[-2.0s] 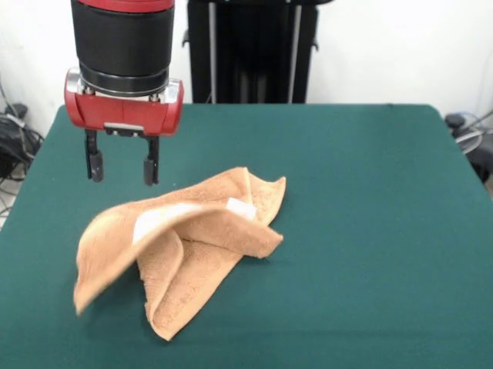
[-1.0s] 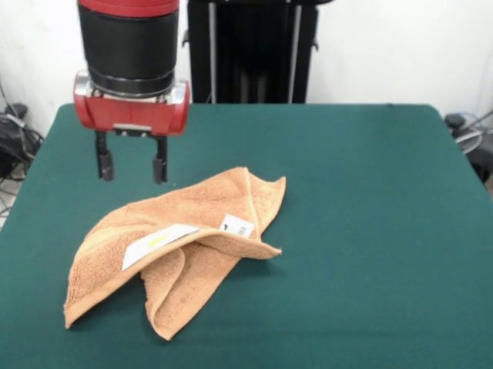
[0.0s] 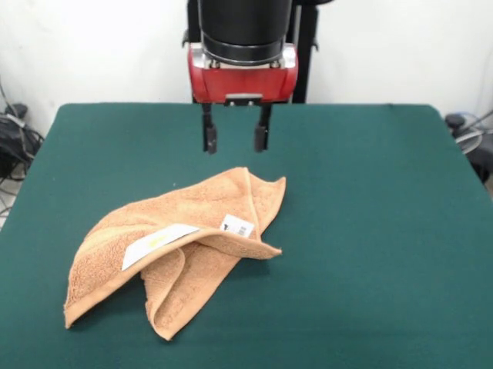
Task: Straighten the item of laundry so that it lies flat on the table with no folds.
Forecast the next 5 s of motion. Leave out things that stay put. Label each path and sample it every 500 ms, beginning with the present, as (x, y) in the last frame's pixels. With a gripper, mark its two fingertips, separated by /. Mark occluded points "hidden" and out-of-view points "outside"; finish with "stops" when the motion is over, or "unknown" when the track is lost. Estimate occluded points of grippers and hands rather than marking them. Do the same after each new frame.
red robot gripper: (211, 153)/(260, 151) (227, 177)/(273, 174) (243, 196)/(286, 192) (252, 199)/(296, 195) (251, 205)/(296, 200) (250, 229)/(295, 225) (252, 251)/(297, 246) (254, 255)/(298, 251) (253, 260)/(296, 255) (250, 265)/(293, 259) (248, 265)/(291, 260)

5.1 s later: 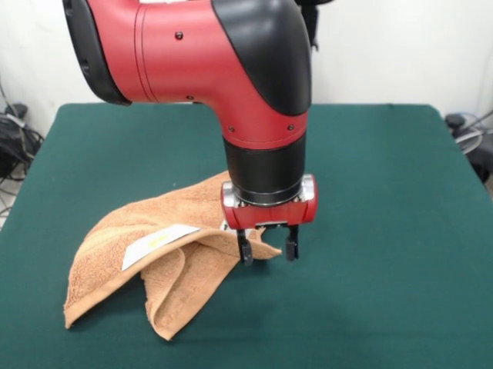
red robot gripper: (247, 265)/(291, 261) (242, 263)/(286, 259) (239, 260)/(283, 256) (239, 250)/(283, 246) (244, 239)/(285, 235) (246, 235)/(288, 231) (247, 237)/(287, 234) (249, 245)/(288, 241) (261, 254)/(275, 252) (262, 261)/(273, 261) (264, 253)/(275, 252)

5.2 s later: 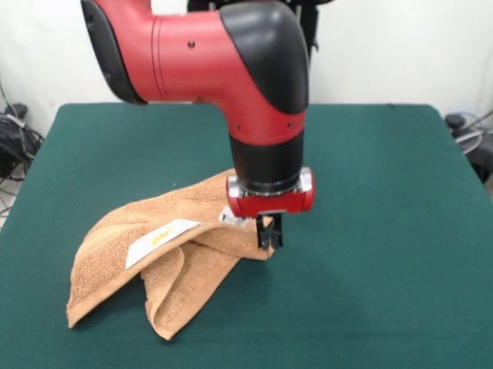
red robot gripper: (265, 249)/(276, 248) (265, 224)/(276, 223) (258, 199)/(269, 198) (229, 141)/(240, 141) (206, 110)/(217, 110) (207, 110)/(231, 110) (219, 120)/(260, 119) (239, 146)/(280, 144) (253, 180)/(294, 177) (246, 198)/(287, 195) (235, 216)/(279, 213)

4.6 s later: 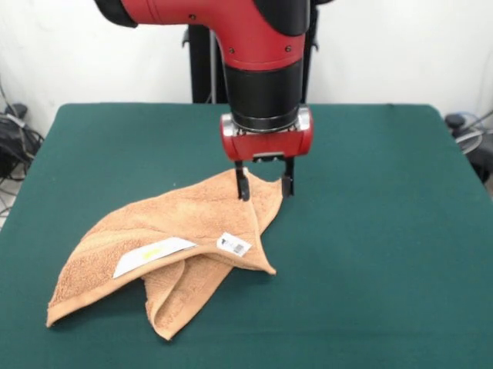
red robot gripper: (245, 200)/(287, 197) (234, 218)/(278, 215) (236, 231)/(278, 228) (236, 239)/(277, 236) (231, 247)/(274, 244) (228, 250)/(271, 247) (235, 252)/(277, 249) (253, 254)/(294, 251) (269, 255)/(309, 251) (257, 258)/(300, 254) (244, 261)/(292, 258)

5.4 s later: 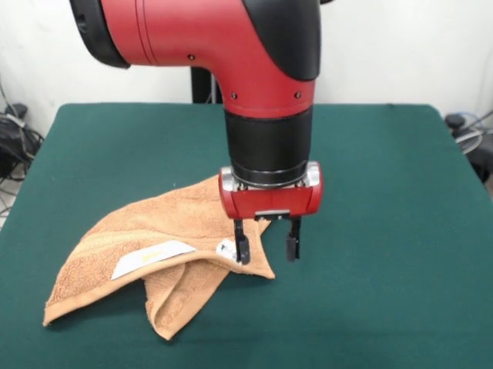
red robot gripper: (244, 264)/(292, 261) (248, 275)/(293, 271) (253, 278)/(296, 274) (251, 277)/(295, 273) (236, 267)/(281, 264) (230, 262)/(275, 259) (239, 264)/(282, 261) (253, 265)/(294, 262) (255, 258)/(295, 254) (239, 251)/(280, 248) (225, 254)/(267, 251)

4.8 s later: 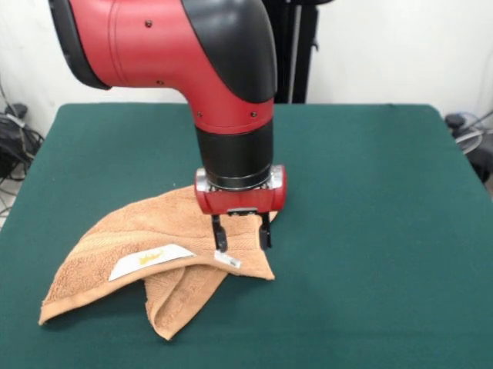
red robot gripper: (222, 251)/(264, 249) (230, 257)/(270, 254) (244, 260)/(283, 257) (247, 270)/(287, 268) (246, 281)/(287, 278) (243, 282)/(284, 279) (243, 281)/(283, 280) (247, 281)/(265, 281) (249, 276)/(261, 276) (255, 252)/(267, 251) (257, 226)/(269, 225)

